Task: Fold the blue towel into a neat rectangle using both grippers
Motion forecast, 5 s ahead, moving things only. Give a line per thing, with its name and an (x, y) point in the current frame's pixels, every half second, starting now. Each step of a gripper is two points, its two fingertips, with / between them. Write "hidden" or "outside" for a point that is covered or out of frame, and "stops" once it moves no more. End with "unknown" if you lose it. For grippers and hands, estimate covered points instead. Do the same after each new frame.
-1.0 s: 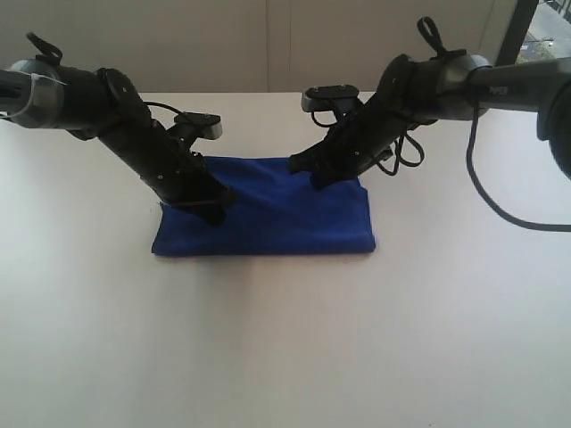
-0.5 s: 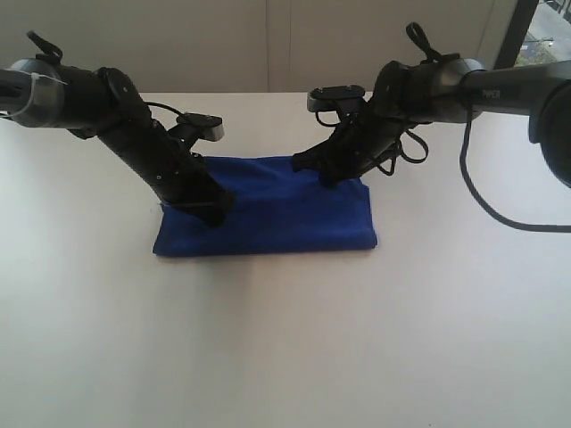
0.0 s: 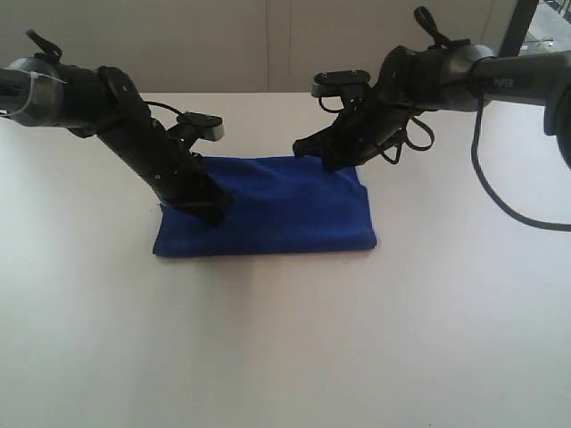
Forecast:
robot's left gripper: (218, 223)/(220, 224) (210, 200)/(212, 201) (140, 206)/(142, 206) (70, 206)/(73, 206) outside outside outside outside stops
robot's right gripper: (324, 167)/(324, 166) (328, 164)/(328, 164) (364, 160)/(364, 160) (412, 176)/(412, 176) (489, 146)/(489, 146) outside outside outside outside outside outside

